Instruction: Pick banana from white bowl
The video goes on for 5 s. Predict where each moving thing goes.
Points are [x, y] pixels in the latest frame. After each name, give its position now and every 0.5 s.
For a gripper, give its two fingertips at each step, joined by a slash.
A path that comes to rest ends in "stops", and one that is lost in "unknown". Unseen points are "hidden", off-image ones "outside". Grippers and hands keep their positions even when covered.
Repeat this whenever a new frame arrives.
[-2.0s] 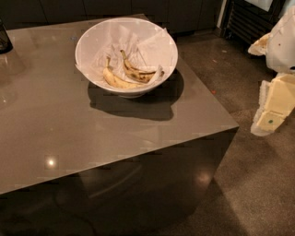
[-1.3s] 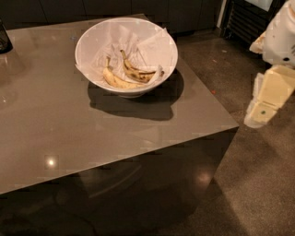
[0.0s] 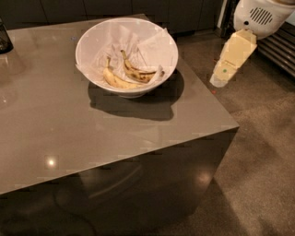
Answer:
robot gripper: [217, 84]/[223, 57] [200, 67]/[206, 42] [189, 56]/[194, 33] [176, 51]/[183, 29] [160, 50]/[166, 30] [147, 50]/[154, 31] [143, 52]/[150, 33] [144, 56]/[150, 38] [142, 62]/[149, 43] [140, 65]/[148, 46] [136, 68]/[144, 49]

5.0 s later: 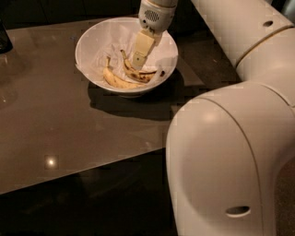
robot gripper: [136, 68]/[144, 49] [134, 72]/[142, 52] [131, 75]/[139, 55] [129, 78]/[137, 58] [129, 81]/[137, 60] [131, 84]/[139, 63] [134, 87]/[142, 65] [140, 80]/[146, 61] [143, 73]/[147, 60] [142, 73]/[146, 60] [141, 72]/[144, 59]

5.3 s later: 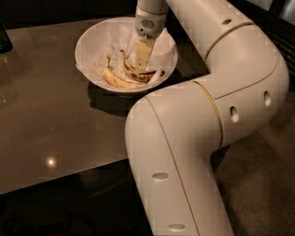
brown-spotted banana: [139, 72] [139, 72] [139, 72] [139, 72] [139, 72] [139, 72] [139, 72] [138, 71] [138, 71] [141, 66] [144, 63]
robot gripper: [140, 71]/[143, 59] [137, 76]/[141, 62] [136, 80]/[141, 65] [138, 81]/[142, 67] [139, 82]/[142, 68] [140, 82]/[143, 68] [138, 83]/[142, 69] [140, 81]/[142, 69] [141, 79]/[143, 69] [145, 75]/[147, 65] [149, 73]/[151, 63]

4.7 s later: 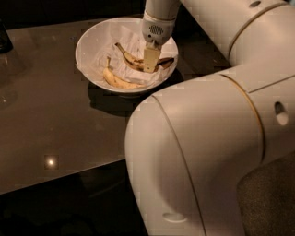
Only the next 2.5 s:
brown-spotted banana: [143, 62] [143, 62] [141, 59] [137, 63] [133, 68] [130, 70]
robot gripper: [148, 72]/[150, 62] [149, 72]/[151, 62] [147, 69]/[149, 59] [145, 76]/[146, 65] [142, 82]/[144, 71] [139, 84]/[141, 72]

